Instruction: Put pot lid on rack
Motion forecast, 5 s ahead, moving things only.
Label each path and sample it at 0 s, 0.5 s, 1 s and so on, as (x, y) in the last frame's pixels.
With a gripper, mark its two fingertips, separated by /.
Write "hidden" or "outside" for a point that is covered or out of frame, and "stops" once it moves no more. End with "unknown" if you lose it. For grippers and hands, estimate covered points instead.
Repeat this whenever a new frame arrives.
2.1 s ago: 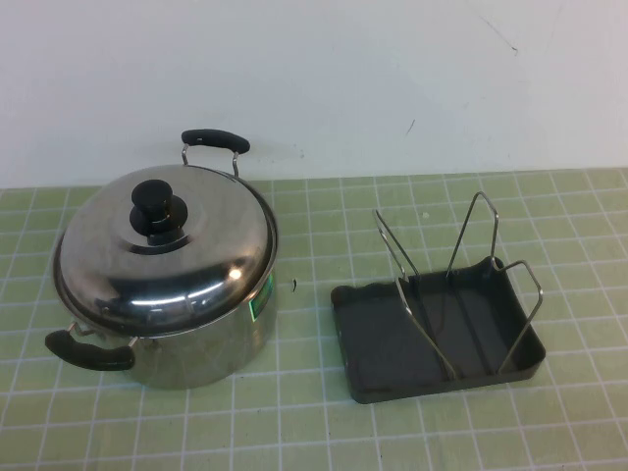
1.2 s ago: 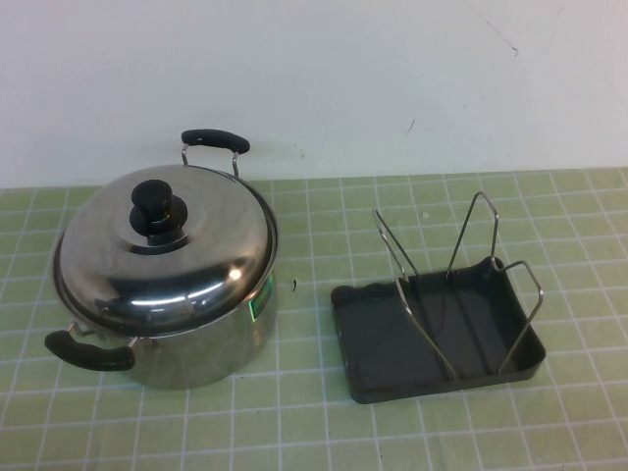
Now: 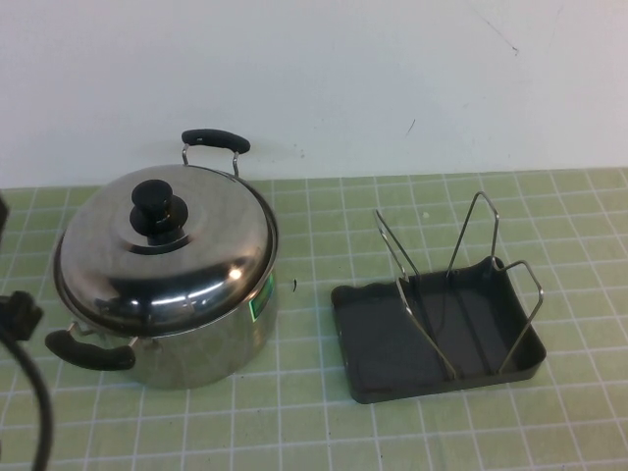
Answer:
steel pot lid with black knob: (165, 246) (165, 246) (165, 246) (209, 253) (253, 260) (330, 283) (382, 272) (418, 279) (441, 234) (460, 175) (464, 176)
robot's left gripper: outside (109, 129)/(167, 142) (151, 178)/(198, 186) (160, 152)/(187, 157) (238, 157)/(255, 167) (291, 121)/(306, 123) (377, 199)/(395, 199) (382, 187)/(401, 187) (376, 178)/(395, 179) (331, 175)/(356, 175) (237, 225)/(237, 225)
robot's right gripper: outside outside outside outside outside outside outside (489, 286)/(496, 305) (446, 206)/(449, 210) (447, 145)/(451, 144) (440, 211)/(445, 208)

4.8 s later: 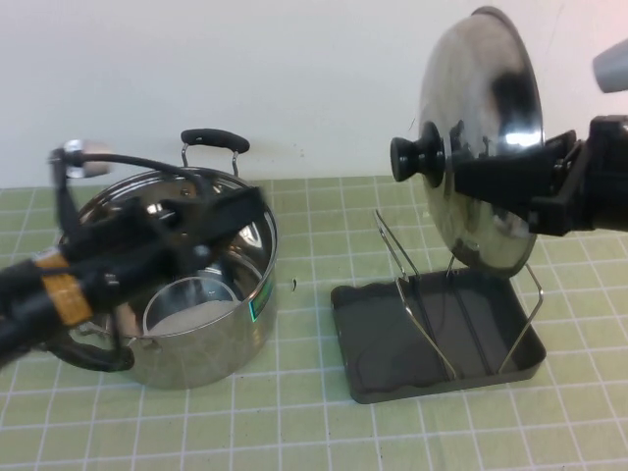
steel pot lid with black knob: (478, 143) (444, 225) (450, 259) stops
robot's left gripper: (258, 201)/(260, 201) (245, 253)/(246, 253) (249, 269)/(249, 269) (72, 182)/(73, 182) outside (129, 396)/(129, 396) (134, 417)/(134, 417) stops
robot's right gripper: (460, 175)/(465, 172) (429, 251)/(433, 248) (424, 265)/(438, 252) (539, 191)/(548, 181) outside outside outside outside outside stops

